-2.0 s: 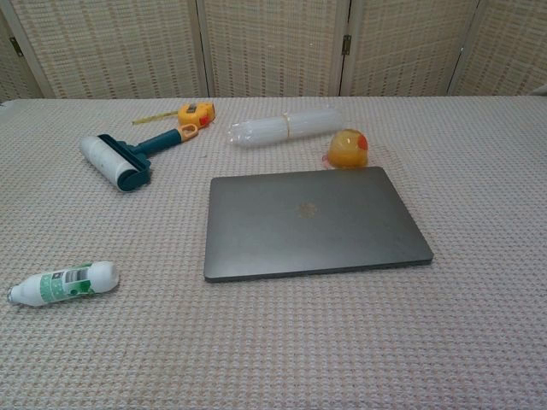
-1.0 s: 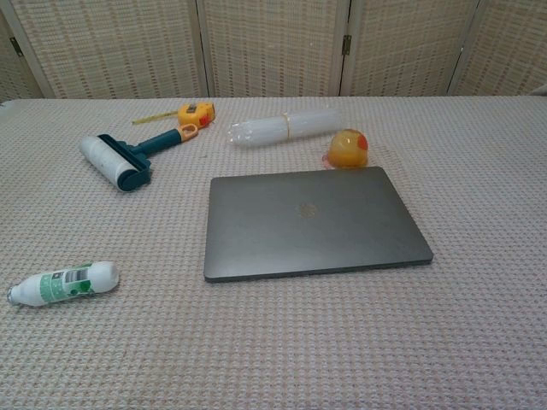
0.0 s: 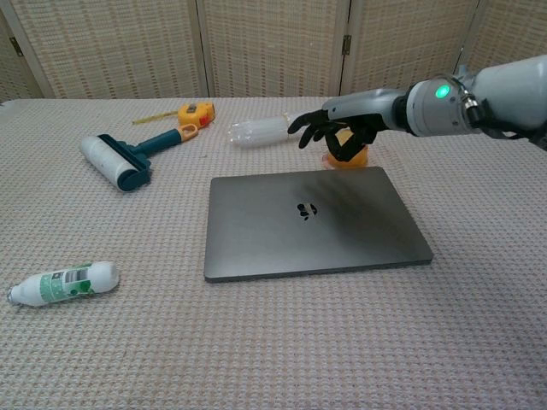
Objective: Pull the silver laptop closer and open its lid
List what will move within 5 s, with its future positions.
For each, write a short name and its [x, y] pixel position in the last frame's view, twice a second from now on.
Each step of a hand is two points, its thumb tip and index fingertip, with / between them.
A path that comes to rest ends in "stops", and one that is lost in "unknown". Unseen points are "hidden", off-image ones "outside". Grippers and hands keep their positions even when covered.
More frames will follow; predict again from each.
silver laptop: [312, 223] [312, 223] [317, 236] [335, 263] [336, 268] [338, 283] [338, 283] [338, 283] [338, 282] [334, 277] [320, 259]
right robot hand: [329, 135]/[289, 131] [291, 162]/[263, 161] [293, 173]/[262, 173] [323, 182]/[283, 180] [354, 187]/[313, 185] [373, 198]/[327, 195] [375, 238]/[315, 175] [383, 333]/[297, 247] [370, 347]/[283, 266] [355, 343]/[273, 269] [335, 315]/[266, 263]

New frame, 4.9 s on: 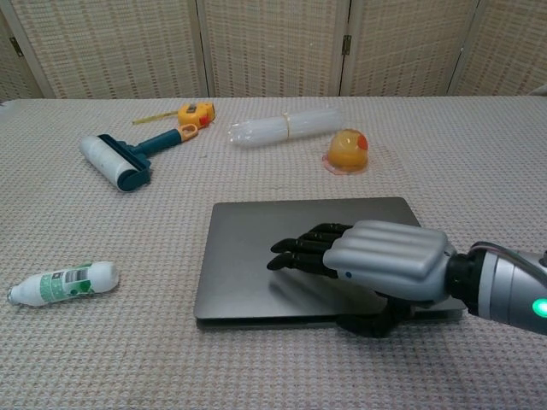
silver laptop: [321, 261] [313, 252] [306, 245] [303, 241] [302, 239] [302, 237] [302, 234] [301, 229] [300, 226] [301, 220] [297, 190]
left robot hand: outside outside outside [55, 318]/[121, 255] [125, 314]/[186, 266] [159, 313]/[217, 269] [176, 313]/[233, 271] [177, 315]/[233, 272] [178, 316]/[233, 273] stops
right robot hand: [338, 320]/[268, 266] [324, 292]/[256, 251] [309, 269]/[244, 226] [306, 257]/[243, 214] [304, 249]/[242, 206] [304, 247]/[243, 203] [304, 247]/[244, 204] [305, 249]/[247, 207] [306, 236]/[249, 193] [308, 174]/[255, 128] [312, 124]/[268, 79]

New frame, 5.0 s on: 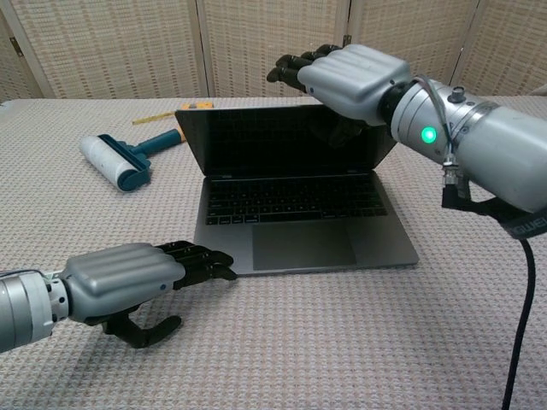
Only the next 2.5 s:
silver laptop: [297, 190] [297, 169] [297, 163] stops
left robot hand: [179, 319]/[235, 277] [179, 320]/[236, 278] [180, 321]/[237, 279] [180, 320]/[237, 279] [149, 267]/[204, 218] [28, 175]/[69, 123]
right robot hand: [312, 124]/[268, 79] [318, 83]/[280, 44] [323, 67]/[292, 28] [325, 59]/[297, 17] [371, 35]/[357, 3] [498, 18]/[488, 0]

